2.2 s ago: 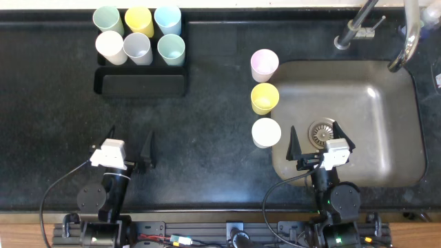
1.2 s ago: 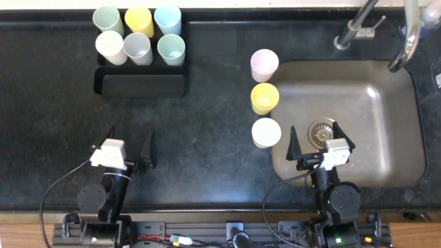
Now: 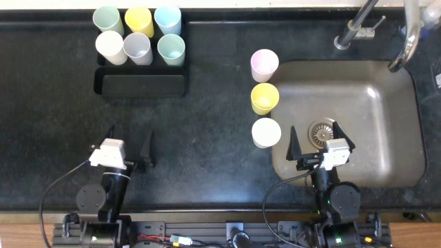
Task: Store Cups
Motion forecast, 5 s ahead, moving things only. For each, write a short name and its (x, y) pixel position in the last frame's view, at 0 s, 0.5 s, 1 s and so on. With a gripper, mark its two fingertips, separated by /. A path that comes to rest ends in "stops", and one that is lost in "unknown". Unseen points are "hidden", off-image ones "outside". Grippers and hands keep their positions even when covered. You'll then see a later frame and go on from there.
pink cup: (265, 65) (265, 65) (265, 65) (265, 65) (263, 64) (252, 51) (195, 41) (92, 59) (101, 68) (103, 71) (105, 74)
left gripper: (114, 124)/(151, 130) (110, 70)/(152, 79) (170, 37)/(211, 46) (227, 59)/(255, 61) (240, 62)/(255, 63) (235, 51)/(240, 52) (179, 45)/(185, 45) (80, 65)/(85, 63) (90, 74)/(95, 72) (91, 77)/(98, 74) (91, 79)/(100, 76)

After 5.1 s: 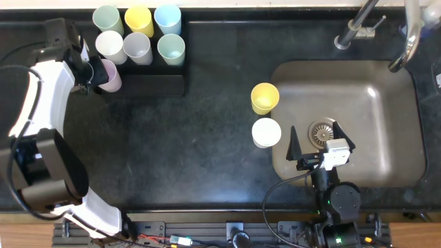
yellow cup: (265, 99) (265, 99) (265, 99) (263, 98) (185, 71) (125, 55) (129, 67) (134, 75) (138, 75) stops
left gripper: (91, 80)/(101, 76) (137, 71)/(164, 67) (214, 83)/(237, 85) (247, 92)/(255, 95) (171, 72)/(176, 72) (111, 57)/(115, 57) (120, 63)/(122, 66) (127, 67)/(129, 71) (130, 66)/(133, 72) (126, 63)/(133, 77) (83, 29)/(106, 66)

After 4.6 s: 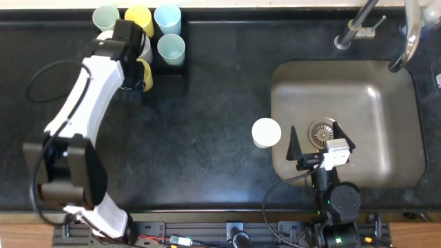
left gripper: (124, 62)/(132, 80) (72, 21)/(100, 62) (81, 92)/(127, 94) (96, 113)/(140, 115) (107, 124)/(147, 127) (110, 125)/(149, 129) stops
right gripper: (293, 125)/(335, 121) (293, 125)/(335, 121) (293, 125)/(335, 121) (293, 125)/(335, 121) (293, 125)/(335, 121) (293, 125)/(335, 121) (293, 120)/(337, 117) (293, 108)/(342, 107) (278, 140)/(322, 136) (273, 132)/(310, 128) (278, 129)/(289, 128)

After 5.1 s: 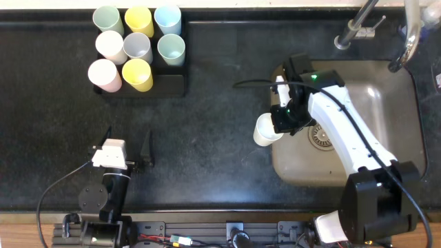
white cup: (269, 130) (249, 90) (186, 60) (170, 76) (171, 76) (170, 78) stops
right gripper: (280, 129)/(285, 128) (261, 90)/(266, 89) (199, 59)/(204, 57) (180, 74)/(184, 72) (181, 74)/(187, 71) (178, 77)/(190, 71) (208, 77)/(232, 71) (260, 75)/(300, 71) (295, 79)/(346, 76) (299, 105)/(347, 99) (297, 122)/(343, 116)

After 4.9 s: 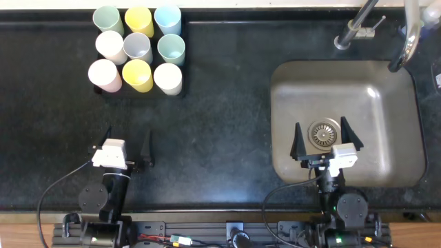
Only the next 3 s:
right gripper: (298, 122)/(343, 116) (296, 124)/(340, 118) (294, 125)/(337, 120) stops

